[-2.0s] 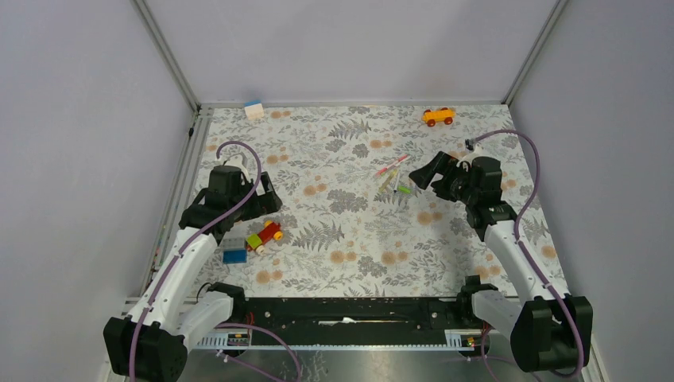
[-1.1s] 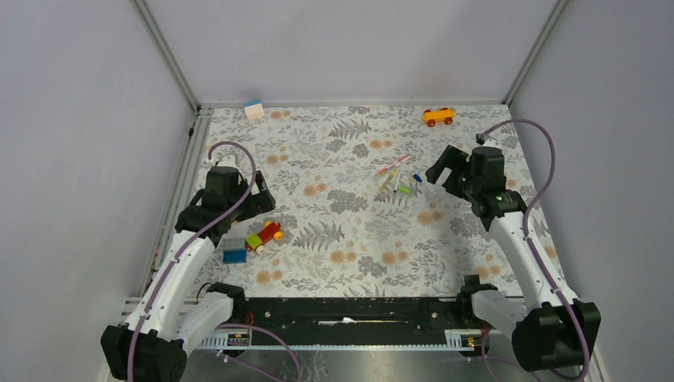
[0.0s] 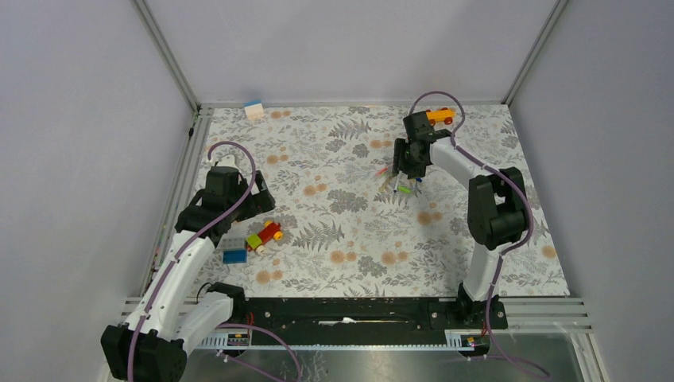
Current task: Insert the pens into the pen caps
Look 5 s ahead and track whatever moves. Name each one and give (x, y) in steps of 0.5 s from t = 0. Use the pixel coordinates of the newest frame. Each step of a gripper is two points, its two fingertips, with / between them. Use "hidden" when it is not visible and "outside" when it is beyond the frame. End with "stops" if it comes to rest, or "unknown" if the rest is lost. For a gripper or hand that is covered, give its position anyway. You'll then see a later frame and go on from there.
white pen with blue tip: (397, 180) (397, 180) (397, 180) (397, 180) (397, 180) (397, 177) (393, 176) (383, 185) (379, 193) (375, 201) (376, 204)
robot's left gripper: (243, 210)/(272, 199) (243, 210)/(272, 199) (243, 210)/(272, 199) (242, 210)/(272, 199) (242, 210)/(272, 199) (242, 210)/(272, 199) (243, 208)/(272, 198) (284, 197)/(306, 192) (338, 200)/(355, 203) (361, 190)/(373, 193) (374, 194)/(381, 196)
robot's right gripper: (394, 175)/(408, 177) (392, 184)/(403, 185) (394, 184)/(402, 185) (396, 184)/(400, 184) (396, 184)/(396, 184) (398, 180)/(398, 180) (394, 177)/(394, 177) (379, 187)/(379, 187) (374, 196)/(374, 196) (375, 204)/(375, 204) (375, 208)/(375, 208)

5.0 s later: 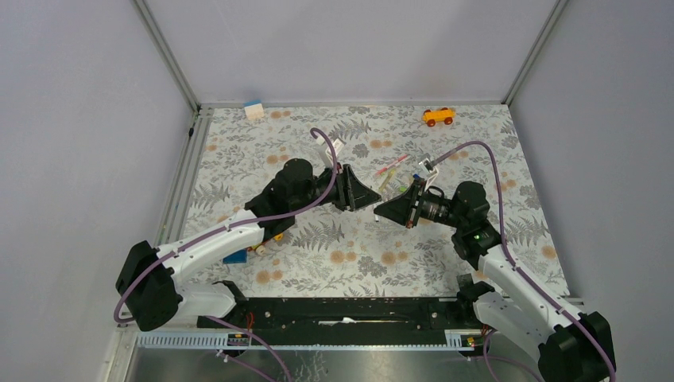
white pen with blue tip: (376, 205) (376, 205) (378, 204) (379, 201) (378, 201) (379, 201) (380, 201) (394, 192) (416, 174) (424, 162) (416, 167)
robot's left gripper: (375, 194)/(381, 196) (380, 194)/(381, 194) (379, 190)/(380, 190) (380, 188)/(381, 188) (379, 188)/(380, 187) (379, 188)/(380, 188) (380, 189)/(381, 189) (373, 187)/(391, 187) (359, 201)/(381, 203) (303, 215)/(328, 220) (281, 218)/(307, 224)
robot's right gripper: (375, 209)/(375, 209) (372, 215)/(379, 203) (372, 214)/(380, 205) (375, 206)/(378, 202) (374, 206)/(377, 202) (375, 205)/(377, 203) (375, 205)/(376, 204) (395, 197)/(397, 197) (424, 175)/(426, 176) (422, 165)/(423, 166) (415, 170)/(416, 171)

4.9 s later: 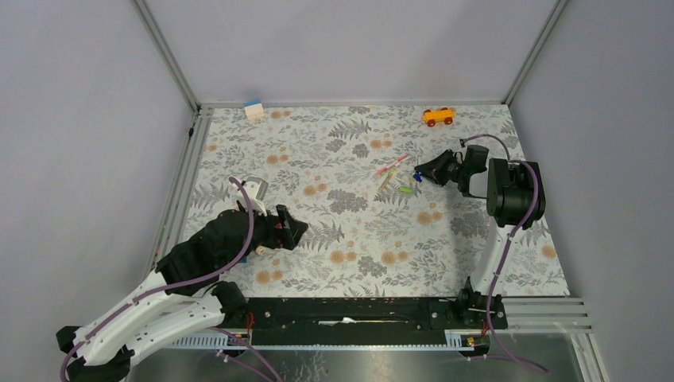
white pen with blue tip: (417, 166) (408, 174) (399, 180) (383, 190) (385, 192) (414, 189) (434, 193) (433, 194) (428, 197) (417, 199) (414, 199)
blue pen cap: (417, 177) (408, 187) (397, 193) (367, 220) (362, 225) hidden hidden hidden hidden hidden hidden
green pen cap: (404, 190) (404, 192) (398, 205) (389, 218) (378, 232) stops
robot's left gripper: (281, 218)/(307, 224) (279, 217)/(304, 224) (277, 217)/(301, 224) (278, 218)/(302, 224) (293, 219)/(319, 224) (326, 217)/(350, 223) (354, 213)/(371, 220) (357, 221)/(368, 226) (362, 225)/(363, 226) (351, 235)/(353, 235) (339, 235)/(358, 238)
robot's right gripper: (416, 168)/(417, 169) (402, 180)/(402, 182) (394, 183)/(395, 184) (373, 204)/(373, 205) (382, 195)/(383, 196) (423, 197)/(425, 198) (431, 198)/(433, 199) (427, 201)/(430, 201) (425, 202)/(428, 202) (412, 204)/(414, 204) (409, 203)/(412, 203)

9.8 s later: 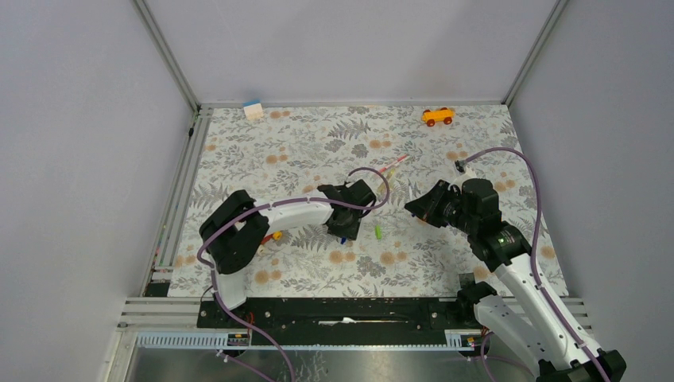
white pen with blue tip: (411, 201) (402, 203) (389, 204) (365, 207) (346, 210) (343, 203) (343, 200) stops
blue pen cap: (343, 241) hidden hidden hidden (330, 175) (334, 178) stops
robot's left gripper: (341, 235)/(351, 237) (345, 236)/(346, 237) (348, 212)/(350, 213) (326, 181)/(328, 180) (330, 167)/(330, 167) (332, 170)/(333, 170) (333, 171)/(333, 171) (334, 172)/(334, 172) (335, 174)/(335, 174) stops
robot's right gripper: (406, 205)/(408, 206) (405, 207)/(407, 208) (386, 209)/(387, 209) (367, 210)/(367, 210) (344, 221)/(345, 220) (341, 213)/(342, 212) (342, 209)/(342, 209) (342, 209)/(343, 208) stops

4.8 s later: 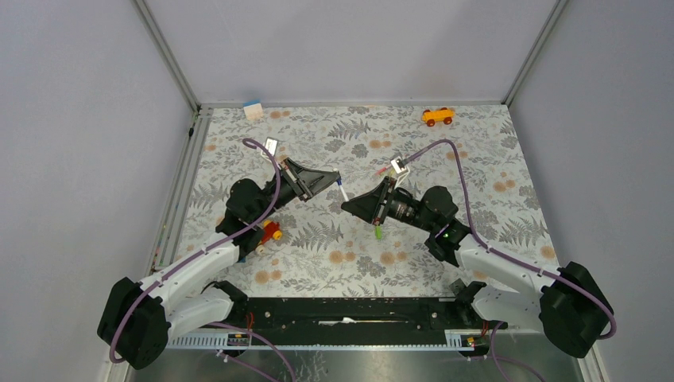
white pen with blue tip: (344, 196) (344, 194) (342, 193) (341, 196) (342, 199) (342, 201) (343, 202) (343, 200) (342, 190) (344, 189) (349, 183)
robot's right gripper: (342, 204)/(342, 203) (342, 202)/(343, 201) (339, 197)/(341, 197) (338, 200)/(339, 200) (340, 204)/(342, 204) (340, 204)/(342, 204) (341, 205)/(344, 205) (341, 205)/(343, 205) (338, 194)/(339, 193) (339, 195)/(339, 195) (345, 188)/(347, 187)

